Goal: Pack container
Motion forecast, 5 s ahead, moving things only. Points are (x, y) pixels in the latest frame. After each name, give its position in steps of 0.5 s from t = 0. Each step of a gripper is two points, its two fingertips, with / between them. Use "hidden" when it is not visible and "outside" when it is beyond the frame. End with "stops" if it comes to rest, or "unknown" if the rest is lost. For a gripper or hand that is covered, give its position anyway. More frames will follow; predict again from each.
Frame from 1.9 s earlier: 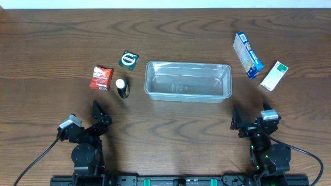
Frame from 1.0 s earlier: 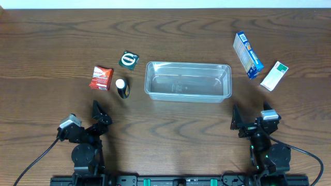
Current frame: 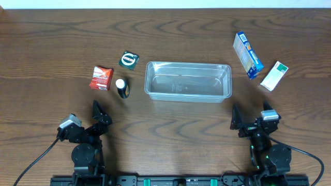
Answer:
blue Kool Fever box: (248, 55) (248, 55) (248, 55) (248, 55) (249, 55) (251, 53) (250, 33) (220, 53) (208, 67) (202, 77) (200, 83)
robot's right gripper: (236, 105)/(264, 102) (233, 92)/(263, 84) (225, 48)/(252, 36) (245, 45)/(271, 33) (245, 54)/(264, 44) (251, 50)/(252, 50) (253, 36)/(253, 36) (218, 56)/(218, 56) (207, 70)/(207, 70) (200, 77)/(200, 77) (200, 83)/(200, 83)

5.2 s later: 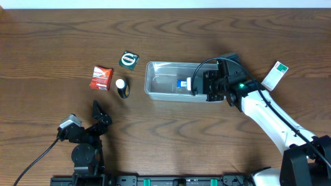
robot's right gripper: (200, 84)/(200, 84) (200, 84)/(200, 84) (202, 84)/(202, 84) (201, 85)/(201, 85) (201, 88)/(201, 82) (200, 85)/(201, 75) (199, 80)/(201, 69) (197, 89)/(202, 75) (181, 98)/(195, 76) (237, 59)/(262, 57) (279, 65)/(302, 78)

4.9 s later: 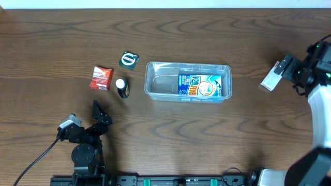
white and green box: (274, 76) (274, 76) (274, 76) (274, 76) (274, 76) (274, 76) (275, 74) (268, 65) (220, 51) (200, 70) (199, 79)
robot's right gripper: (281, 64)/(304, 78) (274, 73)/(295, 84) (271, 68)/(291, 80) (263, 65)/(283, 73) (266, 70)/(285, 78) (265, 77)/(280, 84) (271, 78)/(277, 80) (270, 59)/(277, 62) (217, 57)/(225, 54) (196, 77)/(201, 70) (201, 83)/(204, 77)

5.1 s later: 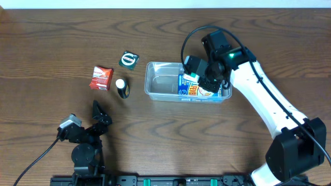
white and green box: (200, 81) (204, 86) (206, 91) stops
robot's left gripper: (73, 115)/(95, 103) (73, 115)/(95, 103) (73, 115)/(95, 103) (73, 115)/(95, 103) (73, 115)/(95, 103) (73, 115)/(95, 103) (83, 113)/(107, 105) (73, 81)/(100, 73) (77, 77)/(101, 72) (84, 75)/(106, 76) (88, 78)/(109, 80)
robot's right gripper: (203, 84)/(206, 78) (207, 91)/(211, 82) (210, 94)/(215, 79) (204, 91)/(210, 76) (210, 38)/(238, 21) (287, 36)/(320, 39) (290, 41)/(322, 45) stops

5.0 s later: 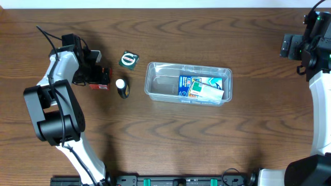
small red box: (101, 78) (99, 77) (98, 79) (98, 80) (98, 80) (99, 80) (100, 80) (100, 80) (100, 80) (100, 81) (99, 63)
robot's left gripper: (88, 78)/(109, 80) (90, 77)/(107, 79) (91, 81)/(106, 79) (82, 68)/(99, 67) (76, 69)/(98, 66) (92, 78)/(112, 77) (90, 78)/(110, 78) (91, 80)/(111, 78) (95, 80)/(109, 78) (96, 80)/(108, 78) (93, 65)/(106, 63)

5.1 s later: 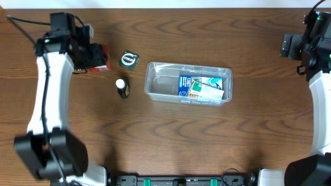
small red box: (99, 58) (149, 55) (172, 69) (172, 75) (171, 82) (170, 84) stops
robot's left gripper: (94, 59)/(107, 57) (143, 54)/(156, 57) (168, 67)/(181, 71) (172, 78)/(184, 80) (170, 79)/(182, 81) (169, 82)/(181, 84) (168, 82)/(180, 84) (167, 85)/(179, 86) (166, 84)/(179, 85) (168, 85)/(180, 86) (167, 85)/(183, 85)

